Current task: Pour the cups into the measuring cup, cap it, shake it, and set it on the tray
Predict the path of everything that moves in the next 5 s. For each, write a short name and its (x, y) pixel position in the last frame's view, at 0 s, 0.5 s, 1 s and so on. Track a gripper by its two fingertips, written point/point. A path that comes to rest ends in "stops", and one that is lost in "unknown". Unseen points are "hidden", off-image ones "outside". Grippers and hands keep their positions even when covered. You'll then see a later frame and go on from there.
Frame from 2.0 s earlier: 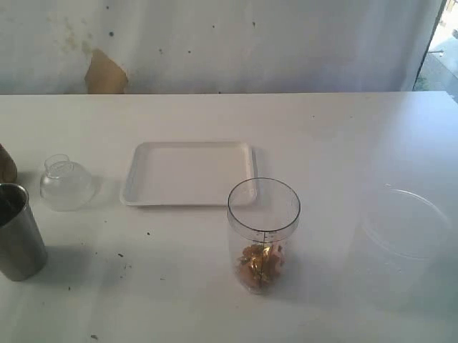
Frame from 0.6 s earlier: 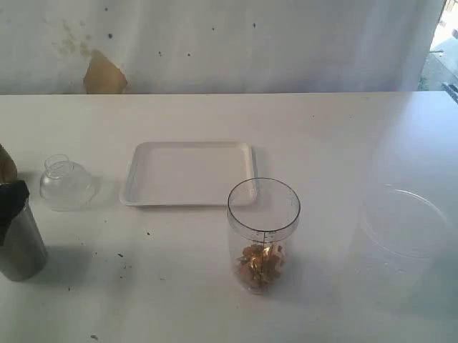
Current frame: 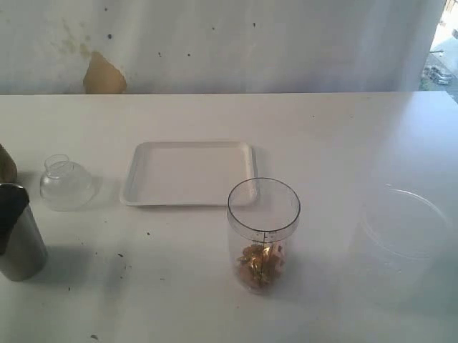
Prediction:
steel cup: (16, 231) (16, 231) (16, 231) (16, 231) (16, 231) (6, 235) (10, 232) (14, 230) stops
robot's left gripper: outside/(22, 190) outside/(31, 213) outside/(29, 209) outside/(19, 199) outside/(29, 218) outside/(25, 226) outside/(36, 219) outside/(20, 217) outside/(20, 227) outside/(20, 200) outside/(20, 235)

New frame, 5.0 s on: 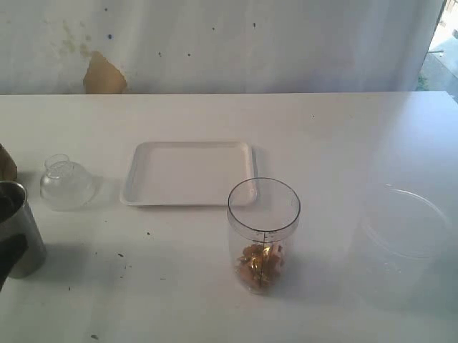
steel cup: (14, 229) (14, 229) (14, 229) (14, 229) (14, 229) (14, 229) (16, 227) (27, 216) (62, 196) (134, 164) (207, 131)
robot's left gripper: outside/(20, 235) outside/(18, 264) outside/(32, 253) outside/(50, 235) outside/(52, 233) outside/(52, 233) (4, 222)/(45, 231) (18, 221)/(55, 235) (48, 181)/(79, 199) (134, 140)/(161, 164) (208, 111)/(235, 144)

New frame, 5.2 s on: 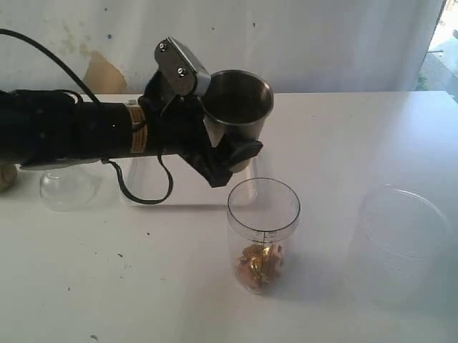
steel cup: (235, 118) (258, 139) (266, 111) (252, 115) (245, 127) (249, 132) (256, 141) (254, 144) (251, 147) (246, 142) (225, 111)
clear measuring cup: (263, 235) (257, 244) (268, 264) stops
robot's left gripper: (229, 110)/(256, 146) (251, 124)/(267, 171) (259, 103)/(280, 147) (251, 83)/(268, 129) (257, 117)/(254, 174) (252, 115)/(250, 170) (266, 121)/(260, 177) (266, 119)/(253, 173) (265, 117)/(247, 169) (266, 116)/(246, 166) (269, 102)/(277, 156)

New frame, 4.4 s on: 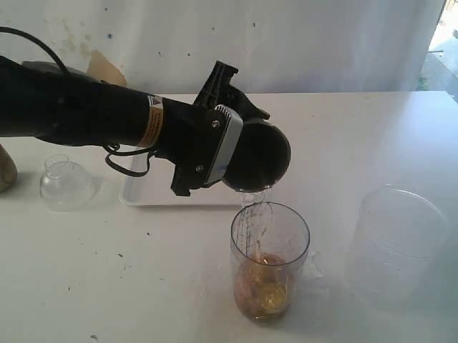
steel cup: (250, 149) (230, 117) (209, 85) (192, 60) (192, 63) (191, 67) (88, 78) hidden hidden (0, 203) (1, 200)
robot's left gripper: (266, 116)/(246, 166) (271, 104)/(270, 161) (209, 58)/(240, 85) (194, 56)/(225, 76) (194, 57)/(225, 77) (192, 62)/(223, 81) (101, 59)/(138, 74) outside/(33, 142) outside outside/(14, 194) outside/(19, 193)

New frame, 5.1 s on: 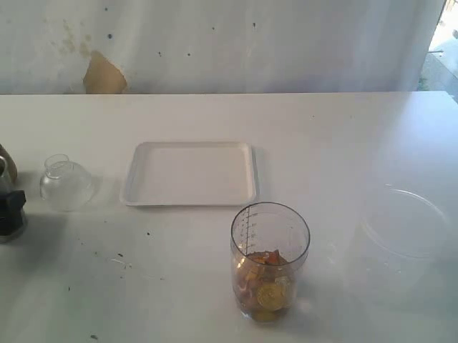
clear domed lid: (66, 184) (66, 184) (66, 184) (66, 184) (66, 184) (66, 184) (66, 184) (66, 184) (66, 184) (66, 184) (77, 179)
robot's left gripper: outside/(22, 193) outside/(31, 189) outside/(10, 130) outside/(0, 42) outside outside (41, 41)/(41, 41) (78, 117)/(107, 123) (59, 144)/(88, 151) (51, 165)/(80, 173) (65, 163)/(94, 170)

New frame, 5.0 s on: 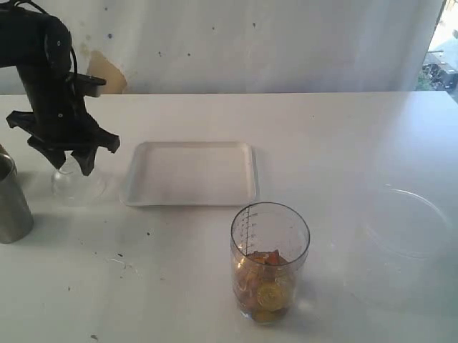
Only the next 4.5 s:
clear domed lid: (77, 179) (76, 182) (110, 119) (284, 185) (276, 208) (268, 229) (265, 231) (265, 228) (269, 227) (269, 227)
robot's left gripper: (65, 163)/(94, 170) (77, 159)/(102, 165) (111, 110)/(115, 112) (285, 158)/(290, 163) (265, 191)/(270, 197) (276, 205)/(281, 211) (271, 208)/(275, 214) (270, 206)/(276, 215) (274, 167)/(306, 211) (268, 154)/(269, 156)

